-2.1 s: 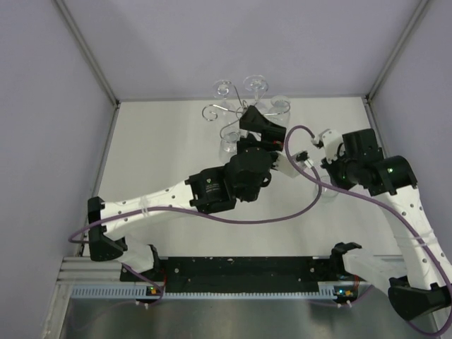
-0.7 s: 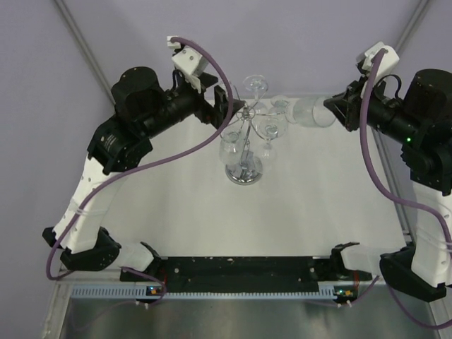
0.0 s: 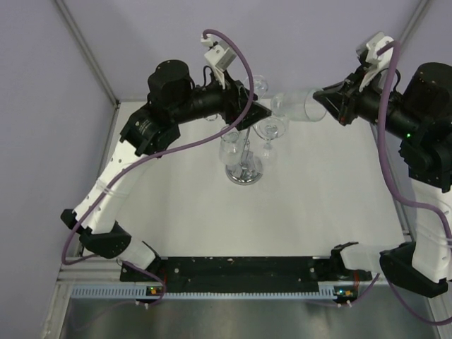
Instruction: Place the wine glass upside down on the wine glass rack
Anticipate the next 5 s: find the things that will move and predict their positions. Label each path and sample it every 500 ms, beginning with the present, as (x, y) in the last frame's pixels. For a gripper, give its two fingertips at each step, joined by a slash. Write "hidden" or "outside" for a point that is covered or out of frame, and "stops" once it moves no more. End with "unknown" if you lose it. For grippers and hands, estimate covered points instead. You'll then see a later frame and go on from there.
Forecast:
clear wine glass: (296, 105) (296, 105) (296, 106) (296, 107) (296, 109) (292, 108) (289, 108) (287, 109) (282, 106) (278, 103) (259, 94)
robot's left gripper: (257, 96)/(270, 111) (266, 101)/(277, 111) (272, 106)/(280, 113) (279, 111)/(281, 113) (278, 111)/(280, 113) (273, 106)/(275, 108) (269, 103)/(271, 105) (267, 102)/(268, 103) (264, 98)/(265, 99) (258, 96)/(259, 97) (234, 84)/(236, 85)
robot's right gripper: (314, 92)/(314, 92) (313, 92)/(314, 92) (313, 93)/(314, 93) (315, 95)/(315, 94) (314, 98)/(315, 98) (313, 102)/(316, 99) (312, 104)/(316, 100) (309, 108)/(318, 99) (305, 113)/(322, 97) (304, 115)/(323, 96) (311, 118)/(333, 97)

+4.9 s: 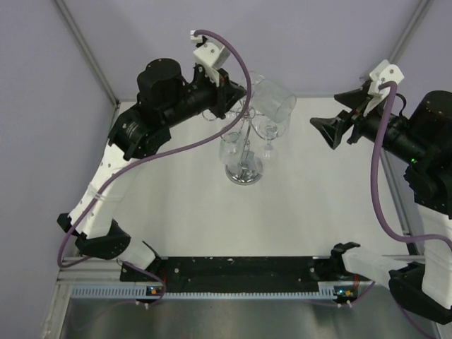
clear wine glass: (267, 96) (228, 86) (193, 113) (188, 129) (195, 131) (205, 129) (213, 126) (219, 124) (220, 119) (218, 116) (216, 113)
robot's left gripper: (243, 88)/(244, 89) (199, 77)/(201, 79) (162, 100)/(163, 102) (170, 123)/(171, 125) (186, 122)/(187, 123) (198, 121)/(198, 123) (203, 116)/(203, 118) (211, 112)/(211, 113) (214, 107)/(214, 109) (211, 102)/(212, 104) (207, 100)/(208, 101)
robot's right gripper: (310, 117)/(332, 96) (310, 122)/(332, 101) (310, 124)/(331, 105) (311, 121)/(333, 103) (312, 120)/(335, 102) (313, 122)/(335, 104) (311, 125)/(333, 107) stops

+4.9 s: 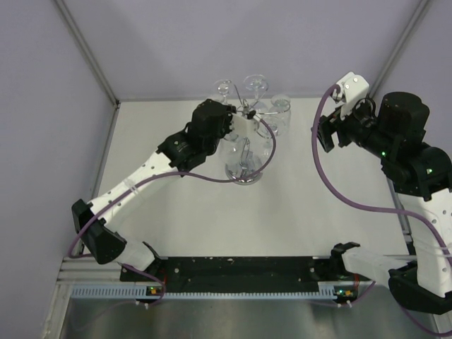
clear wine glass: (216, 113) (213, 112) (211, 112) (210, 113) (210, 114) (209, 117) (209, 119) (210, 122) stops
robot's left gripper: (208, 100)/(208, 101) (205, 100)/(205, 102) (202, 101)/(202, 102) (200, 100)/(200, 102) (200, 101)/(200, 103) (200, 105)/(200, 107) (201, 109)/(201, 110) (202, 113)/(202, 115) (202, 114)/(202, 115) (204, 112)/(205, 116) (203, 107)/(205, 120)

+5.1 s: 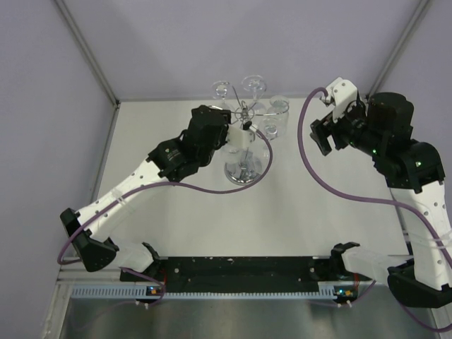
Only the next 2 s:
robot's left gripper: (203, 106)/(205, 120) (199, 100)/(203, 125) (164, 98)/(185, 126) (134, 111)/(165, 124) (134, 122)/(164, 127)
robot's right gripper: (311, 133)/(331, 116) (311, 136)/(332, 118) (315, 146)/(340, 127) (315, 151)/(343, 136) (317, 153)/(345, 140)

